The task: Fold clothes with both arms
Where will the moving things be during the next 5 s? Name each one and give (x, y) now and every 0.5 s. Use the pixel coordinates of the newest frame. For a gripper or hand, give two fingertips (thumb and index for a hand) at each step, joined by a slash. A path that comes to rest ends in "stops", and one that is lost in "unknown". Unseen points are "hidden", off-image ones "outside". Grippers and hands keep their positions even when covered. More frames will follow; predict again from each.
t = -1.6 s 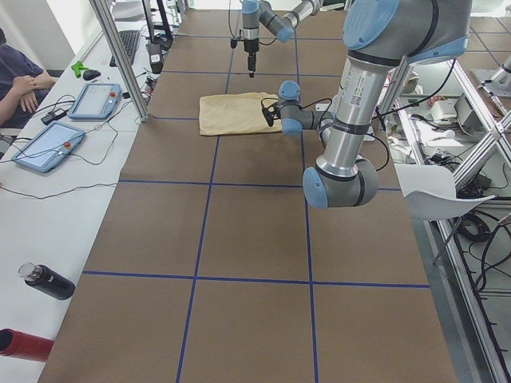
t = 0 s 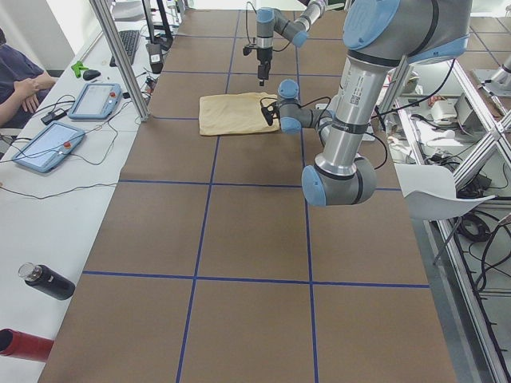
pale yellow garment: (242, 113) (242, 113) (242, 113) (242, 113) (242, 113) (242, 113) (242, 113) (242, 113) (245, 113) (256, 114) (260, 114)
robot's left gripper: (281, 124)/(281, 124) (279, 124)/(279, 123) (279, 123)/(279, 123) (279, 123)/(279, 123) (279, 123)/(279, 122) (279, 123)/(279, 122) (279, 123)/(279, 122) (279, 123)/(279, 123) (280, 122)/(280, 121) (297, 120)/(296, 120) (304, 119)/(303, 118)
robot's right gripper: (261, 86)/(265, 80) (274, 99)/(280, 91) (277, 104)/(283, 95) (279, 107)/(284, 98) (281, 108)/(284, 101) (281, 107)/(284, 101) (279, 106)/(282, 101) (280, 104)/(280, 104) (281, 103)/(281, 102) (295, 101)/(295, 100) (296, 97)/(296, 97)

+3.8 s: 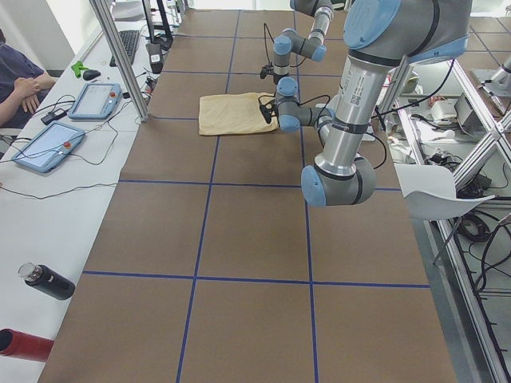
pale yellow garment: (242, 113) (252, 114) (263, 114) (255, 114) (247, 115) (242, 115) stops
robot's left gripper: (279, 122)/(279, 122) (288, 120)/(287, 119) (306, 120)/(305, 120) (287, 115)/(286, 115) (251, 115)/(251, 115) (236, 118)/(235, 118) (232, 123)/(231, 123) (230, 123)/(230, 122) (225, 132)/(222, 117) (219, 145)/(217, 127) (216, 152)/(215, 134)
robot's right gripper: (280, 103)/(280, 103) (288, 102)/(288, 101) (299, 99)/(300, 98) (280, 89)/(281, 89) (253, 86)/(253, 85) (232, 92)/(233, 91) (229, 96)/(229, 96) (229, 99)/(229, 98) (222, 96)/(229, 89) (236, 105)/(241, 97) (246, 116)/(247, 105)

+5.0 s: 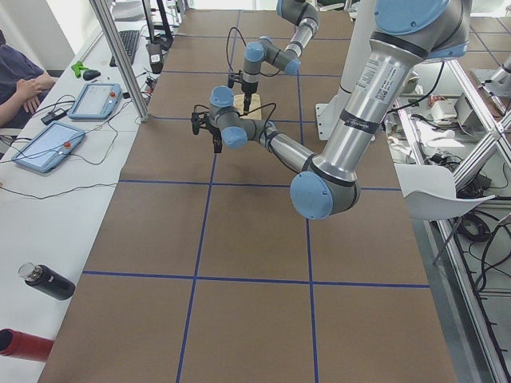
human hand on the right: (26, 80)/(42, 86) (28, 80)/(42, 87) (31, 80)/(42, 87) (35, 82)/(44, 88) (38, 86)/(46, 90) (42, 89)/(48, 92) stops
robot's left gripper: (216, 152)/(215, 134) (216, 153)/(215, 136) (217, 153)/(215, 136) (215, 153)/(214, 135) (211, 153)/(211, 135) (201, 169)/(207, 151) (178, 189)/(187, 170) (184, 225)/(197, 206) (189, 248)/(205, 229) (190, 263)/(208, 243) (204, 277)/(216, 251)
robot's right gripper: (246, 115)/(247, 105) (237, 119)/(238, 107) (221, 117)/(222, 105) (207, 115)/(208, 104) (208, 109)/(209, 99) (212, 78)/(214, 68) (218, 45)/(218, 36) (232, 38)/(231, 30) (239, 33)/(237, 25) (248, 18)/(247, 10) (255, 14)/(255, 7)

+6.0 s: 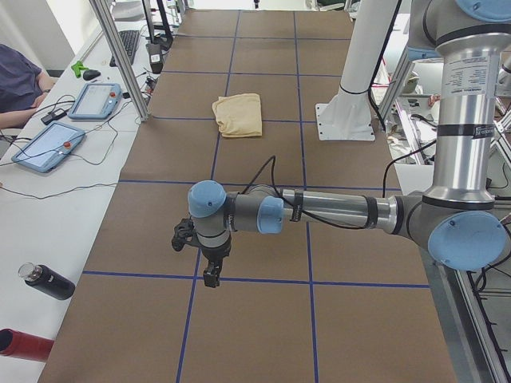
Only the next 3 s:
human hand on the right: (43, 93)/(49, 95) (43, 93)/(49, 95) (43, 93)/(49, 95) (43, 93)/(49, 95) (43, 93)/(49, 96) (41, 88)/(47, 94) (39, 81)/(46, 91)

